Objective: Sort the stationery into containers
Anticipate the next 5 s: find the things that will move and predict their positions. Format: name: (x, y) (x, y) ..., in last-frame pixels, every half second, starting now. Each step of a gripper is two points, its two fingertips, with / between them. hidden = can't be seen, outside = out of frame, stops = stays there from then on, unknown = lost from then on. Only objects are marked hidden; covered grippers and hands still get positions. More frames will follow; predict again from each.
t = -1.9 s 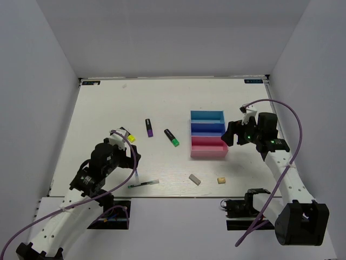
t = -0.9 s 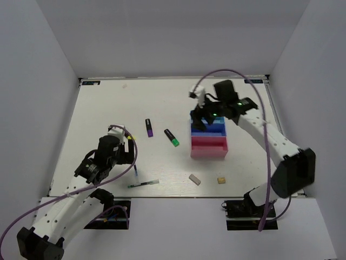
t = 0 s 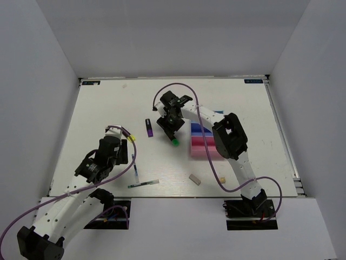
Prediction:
green-capped black highlighter: (171, 137) (171, 137) (172, 137) (174, 130) hidden hidden hidden (206, 119) stops
robot's left gripper: (113, 153)/(125, 153) (112, 153)/(125, 153) (112, 153)/(125, 153) (113, 153)/(125, 154) (113, 153)/(126, 154) (113, 154)/(126, 155) (113, 155)/(126, 155) (114, 154)/(126, 153) (121, 130)/(132, 127) (123, 139)/(133, 132) (125, 139)/(130, 135)
robot's right gripper: (169, 137)/(176, 131) (169, 142)/(175, 135) (171, 140)/(174, 137) (173, 134)/(175, 130) (199, 111)/(200, 107) (209, 111)/(209, 106) (209, 117)/(210, 113) (209, 118)/(210, 110) (204, 117)/(214, 105) (210, 129)/(210, 129) (215, 128)/(215, 128)

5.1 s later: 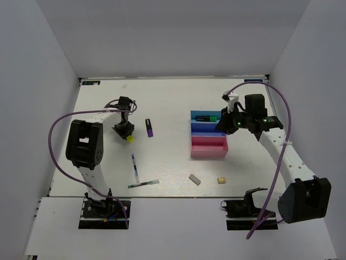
yellow-capped black highlighter: (126, 134) (140, 125) (172, 107) hidden hidden (205, 120) stops
purple-capped black highlighter: (149, 128) (149, 128) (149, 128) (149, 128) (149, 128) (149, 128) (149, 128) (149, 128) (148, 129) (148, 130) (157, 128)
robot's left gripper: (126, 138)/(129, 135) (141, 127)/(145, 125) (184, 110)/(187, 113) (198, 108)/(200, 112) (204, 107)/(206, 112) (202, 108)/(205, 112) (148, 103)/(157, 101) (141, 121)/(149, 120) (143, 127)/(151, 125) (145, 129)/(149, 128) (158, 125)/(163, 125)
robot's right gripper: (216, 127)/(216, 127) (218, 127)/(218, 127) (223, 126)/(223, 126) (231, 123)/(231, 123) (233, 124)/(235, 123) (232, 124)/(237, 121) (231, 125)/(240, 123) stops

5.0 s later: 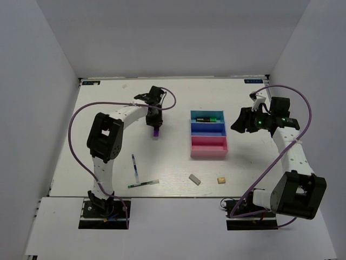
purple-capped black highlighter: (156, 128) (188, 122) hidden hidden hidden hidden hidden hidden hidden hidden hidden
small tan eraser: (221, 180) (221, 180) (221, 180) (221, 180) (221, 180) (221, 180) (220, 179) (218, 175) (213, 145) hidden hidden
robot's left gripper: (156, 126)/(160, 126) (190, 117)/(194, 120) (205, 104)/(208, 108) (205, 109)/(209, 113) (201, 113)/(201, 113) (126, 140)/(142, 140) (117, 156)/(132, 151) (118, 156)/(133, 151) (128, 155)/(139, 152) (132, 155)/(142, 153) (133, 156)/(142, 154)
robot's right gripper: (232, 127)/(240, 125) (231, 127)/(239, 125) (230, 127)/(239, 125) (229, 127)/(240, 123) (233, 128)/(233, 128) (221, 177)/(219, 164) (223, 186)/(221, 173) (220, 180)/(220, 177) (214, 145)/(215, 142) (220, 132)/(221, 129) (217, 132)/(221, 125)

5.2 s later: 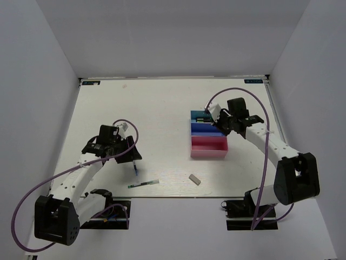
grey eraser: (195, 179) (195, 179) hidden hidden hidden hidden hidden hidden (205, 133) stops
robot's left gripper: (133, 159)/(141, 157) (131, 162)/(138, 160) (128, 162)/(136, 160) (128, 162)/(136, 160) (129, 162)/(135, 161) (129, 162)/(135, 161) (129, 164)/(136, 162) (128, 164)/(136, 163) (131, 163)/(136, 162) stops
robot's right gripper: (216, 128)/(217, 128) (198, 173)/(198, 168) (195, 182)/(197, 175) (192, 180)/(192, 177) (192, 168)/(193, 166) (198, 133)/(199, 130) (205, 129)/(206, 127) (207, 132)/(208, 125) (208, 125)/(210, 122) (208, 128)/(211, 126) (210, 128)/(213, 126)

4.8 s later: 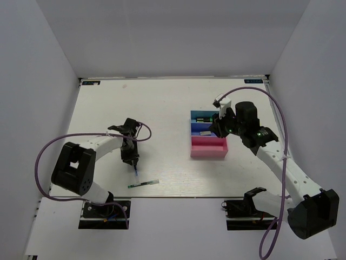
blue pen: (135, 168) (139, 162) (170, 137) (199, 132) (203, 141) (205, 148) hidden hidden (205, 149) stops
robot's left gripper: (132, 163)/(135, 163) (134, 161)/(135, 161) (173, 128)/(174, 129) (206, 120)/(206, 120) (204, 130)/(211, 134) (184, 135)/(186, 136) (105, 160)/(123, 155) (99, 171)/(115, 162) (97, 170)/(113, 161) stops
robot's right gripper: (209, 127)/(212, 125) (207, 132)/(217, 124) (222, 124)/(222, 124) (233, 121)/(233, 121) (234, 122)/(236, 121) (220, 132)/(220, 131) (176, 178)/(174, 168) (158, 183)/(157, 172) (151, 185)/(150, 176) (145, 187)/(145, 180) (145, 190)/(145, 187)

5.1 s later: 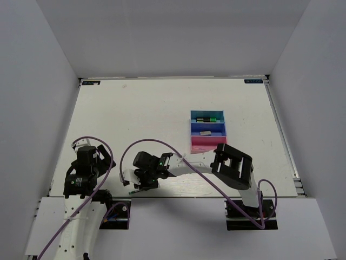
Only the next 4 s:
green pen: (144, 189) (151, 184) (162, 171) (180, 157) (205, 148) (207, 145) stops
robot's left gripper: (94, 170)/(110, 161) (94, 170)/(110, 161) (94, 170)/(110, 161) (94, 170)/(110, 161) (94, 171)/(110, 161) (94, 171)/(111, 161) (95, 171)/(111, 161) (95, 171)/(111, 161) (109, 165)/(125, 159)
robot's right gripper: (145, 190)/(145, 188) (149, 184)/(149, 184) (162, 170)/(162, 170) (175, 150)/(175, 150) (208, 144)/(208, 144) (210, 147)/(210, 142) (209, 142)/(209, 137) (210, 140)/(210, 139) (206, 124)/(221, 115)

